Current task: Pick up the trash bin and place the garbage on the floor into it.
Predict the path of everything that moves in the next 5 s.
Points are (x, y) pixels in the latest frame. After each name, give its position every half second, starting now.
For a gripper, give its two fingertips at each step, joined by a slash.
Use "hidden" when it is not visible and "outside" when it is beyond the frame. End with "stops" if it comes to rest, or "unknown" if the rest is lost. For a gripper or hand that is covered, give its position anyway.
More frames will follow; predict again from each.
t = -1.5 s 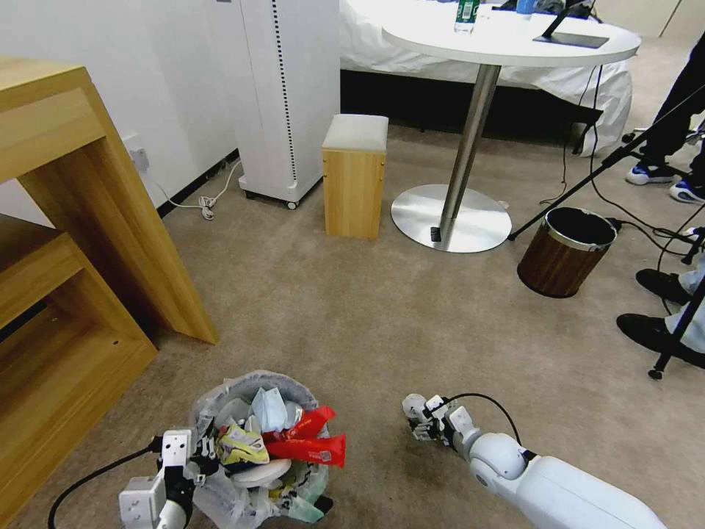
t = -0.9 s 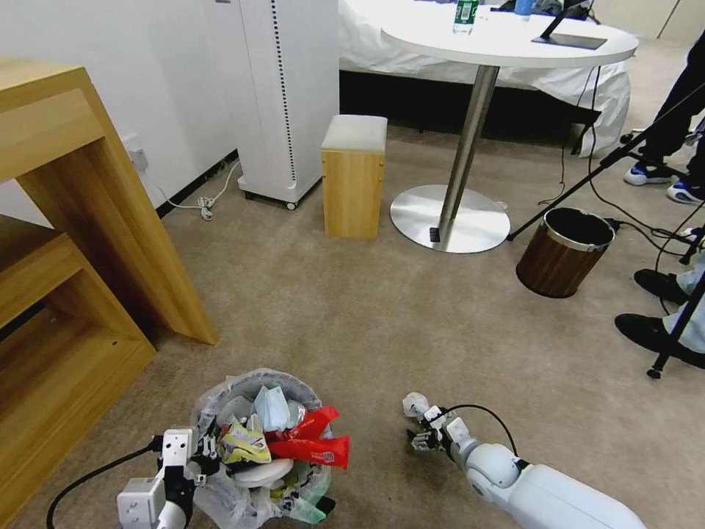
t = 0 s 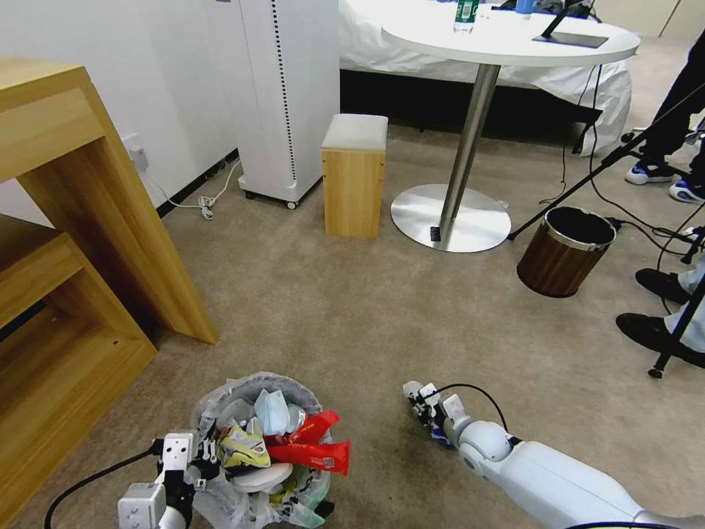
trash bin with plastic liner: (263, 456) (261, 456) (259, 456) (259, 455) (263, 451) (261, 443) (264, 442) (263, 445) (264, 445) (266, 455) (260, 464)
crumpled white and blue wrapper: (425, 411) (353, 399) (280, 387) (262, 407) (269, 409) (266, 401) (265, 401) (263, 406) (257, 410) (260, 417) (264, 425)
robot's left gripper: (212, 422)/(213, 422) (209, 413)/(209, 413) (211, 417)/(211, 417) (209, 424)/(209, 424) (212, 425)/(212, 425) (213, 425)/(213, 425) (214, 429)/(215, 429) (216, 435)/(217, 435) (207, 440)/(207, 440) stops
robot's right gripper: (419, 394)/(408, 400) (393, 327)/(393, 327) (252, 312)/(252, 312) (239, 390)/(239, 390) (257, 385)/(255, 388) (267, 357)/(249, 379) (270, 355)/(250, 377) (257, 364)/(224, 402) (253, 367)/(218, 405) (253, 373)/(219, 410) (261, 402)/(225, 437)

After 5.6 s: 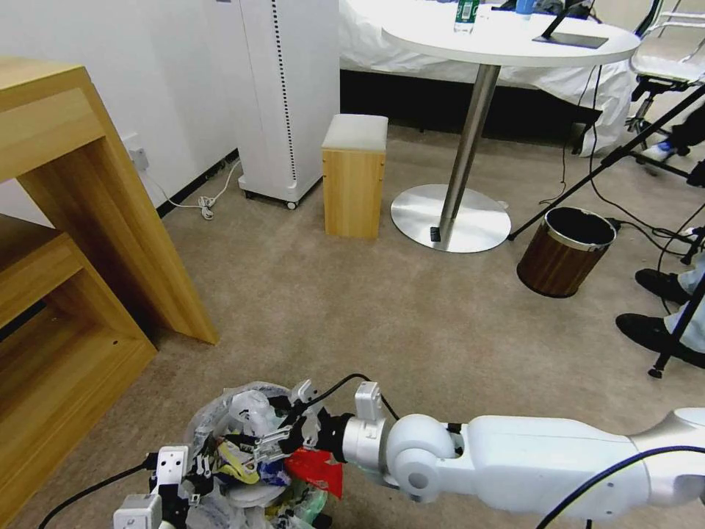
trash bin with plastic liner: (258, 465) (257, 460) (249, 448) (237, 436) (235, 441) (232, 445) (232, 443) (227, 443) (222, 444) (214, 444) (203, 446)
crumpled white and blue wrapper: (260, 430) (259, 424) (251, 410) (237, 396) (234, 401) (231, 406) (230, 402) (224, 403) (218, 406) (210, 407) (197, 410)
robot's left gripper: (205, 439)/(206, 439) (206, 437)/(207, 437) (196, 422)/(197, 422) (187, 408)/(187, 408) (181, 420)/(181, 420) (181, 432)/(181, 432) (178, 423)/(197, 419) (164, 420)/(211, 412) (159, 423)/(212, 415) (155, 407)/(208, 401) (152, 410)/(205, 405)
robot's right gripper: (265, 400)/(228, 435) (272, 374)/(235, 410) (363, 254)/(327, 275) (478, 233)/(439, 244) (517, 257)/(477, 266) (534, 277)/(492, 287) (535, 283)/(493, 294) (535, 291)/(493, 303) (532, 298)/(491, 310) (538, 298)/(495, 313) (541, 308)/(497, 324)

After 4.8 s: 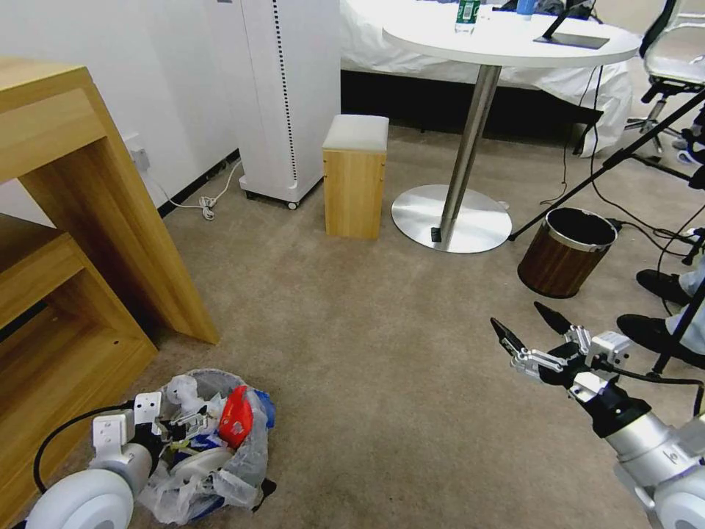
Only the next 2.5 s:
robot's left gripper: (153, 415)/(206, 409) (152, 369)/(206, 369) (127, 296)/(188, 298) (109, 293)/(180, 295) (100, 310)/(178, 306) (73, 331)/(155, 316)
robot's right gripper: (541, 303)/(497, 318) (549, 304)/(505, 319) (597, 265)/(547, 271) (668, 279)/(598, 281) outside/(658, 333) outside/(630, 368)

